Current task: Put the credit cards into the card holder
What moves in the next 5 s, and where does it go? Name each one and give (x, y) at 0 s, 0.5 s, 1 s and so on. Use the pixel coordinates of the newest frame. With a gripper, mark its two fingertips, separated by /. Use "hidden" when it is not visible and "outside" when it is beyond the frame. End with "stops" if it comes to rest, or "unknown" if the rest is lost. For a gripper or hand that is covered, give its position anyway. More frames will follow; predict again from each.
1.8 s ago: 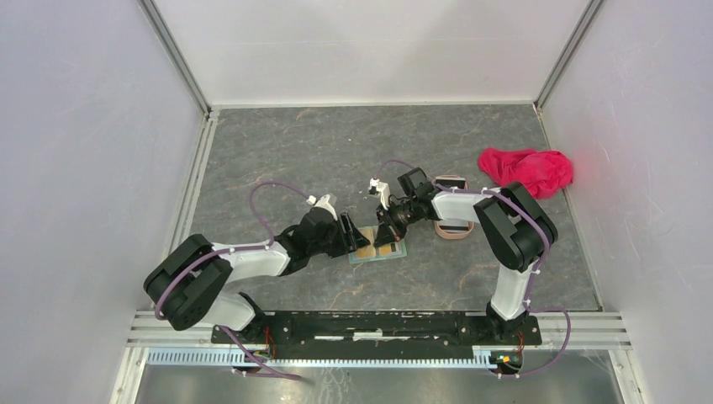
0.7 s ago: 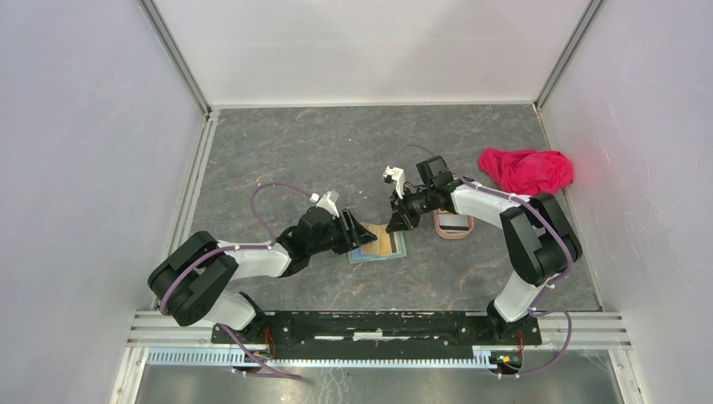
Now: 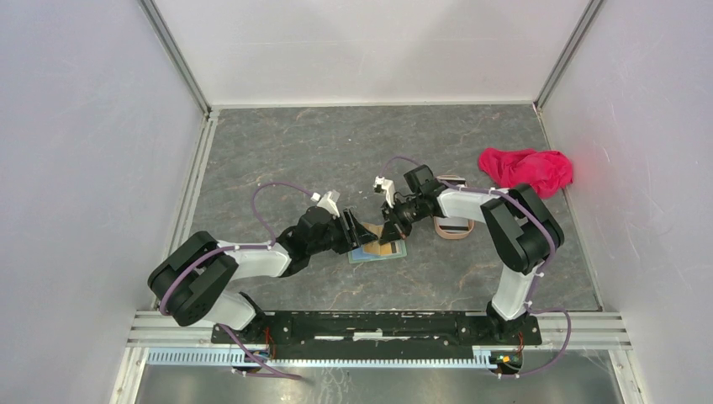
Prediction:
gold credit card: (379, 240) (381, 240) (381, 240) (388, 238) (398, 234) stops
robot's left gripper: (366, 241)/(377, 237) (368, 241)/(378, 237) (372, 243)/(382, 239) (384, 240)/(394, 236) (393, 238)/(404, 234) (396, 231)/(407, 228) (391, 222)/(400, 222) (360, 190)/(382, 203) (370, 196)/(388, 215) stops
robot's right gripper: (380, 242)/(380, 242) (376, 245)/(376, 245) (395, 222)/(395, 222) (411, 209)/(411, 209) (422, 201)/(422, 200) (424, 201)/(424, 200) (430, 199)/(431, 197) (445, 192)/(447, 161) (447, 180)/(446, 153) (445, 187)/(442, 164) (445, 188)/(443, 167)

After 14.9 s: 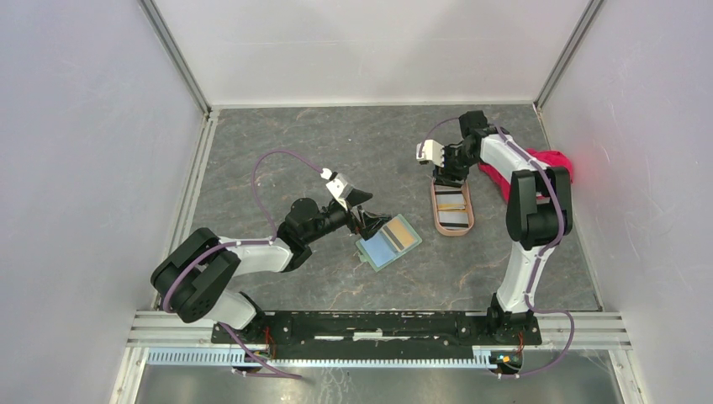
robot's left gripper: (373, 195)/(390, 215) (373, 195)/(390, 215) (373, 196)/(390, 215) (374, 196)/(391, 216) (405, 185)/(416, 208) (426, 178)/(432, 198) (434, 171)/(440, 183) (441, 167)/(444, 174) (444, 171)/(445, 174) (443, 171)/(445, 176) (442, 174)/(445, 181)

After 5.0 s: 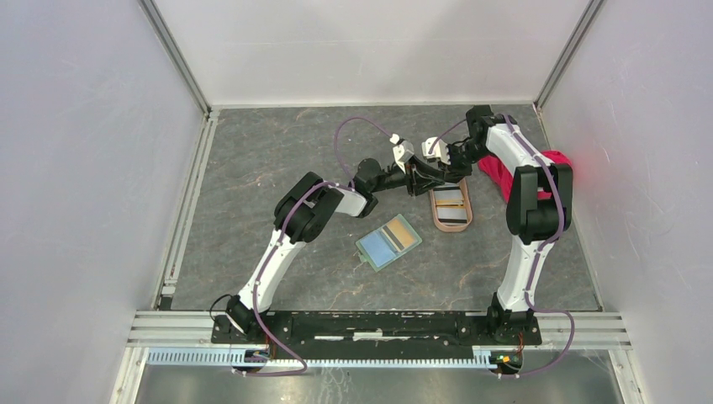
robot's left gripper: (442, 174)/(445, 181) (443, 176)/(445, 180) (445, 174)/(446, 177) (446, 176)/(446, 176) (438, 176)/(441, 183) (429, 166)/(436, 185) (438, 169)/(442, 179) (442, 170)/(445, 179) (445, 172)/(446, 175) stops

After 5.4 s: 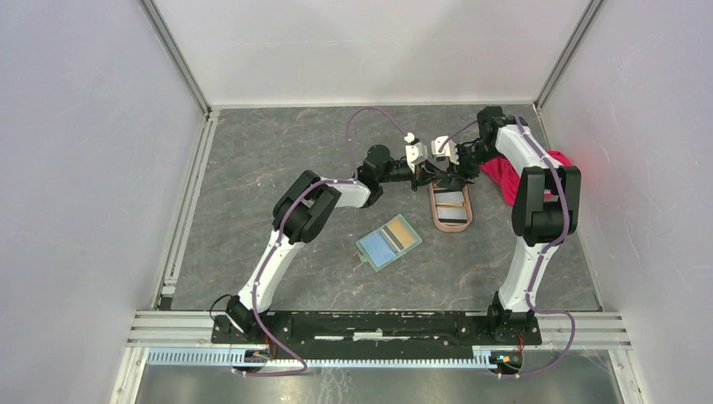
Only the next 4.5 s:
black credit card: (450, 182) (448, 175) (448, 171) (448, 173) (447, 178) (446, 185) (430, 215) (419, 229) (412, 228) (412, 228)
robot's left gripper: (448, 176)/(448, 176) (444, 171)/(444, 171) (441, 161)/(443, 168) (428, 159)/(435, 172) (403, 154)/(418, 173) (371, 161)/(391, 180) (357, 213)/(371, 222) (382, 229)/(395, 235) (393, 225)/(405, 232) (402, 232)/(406, 235)
robot's right gripper: (451, 184)/(450, 171) (451, 174)/(451, 174) (449, 170)/(449, 170) (450, 172)/(450, 172) (451, 173)/(451, 173) (449, 185)/(449, 185) (430, 215)/(430, 215) (421, 222)/(421, 222) (413, 226)/(413, 226) (413, 227)/(413, 227)

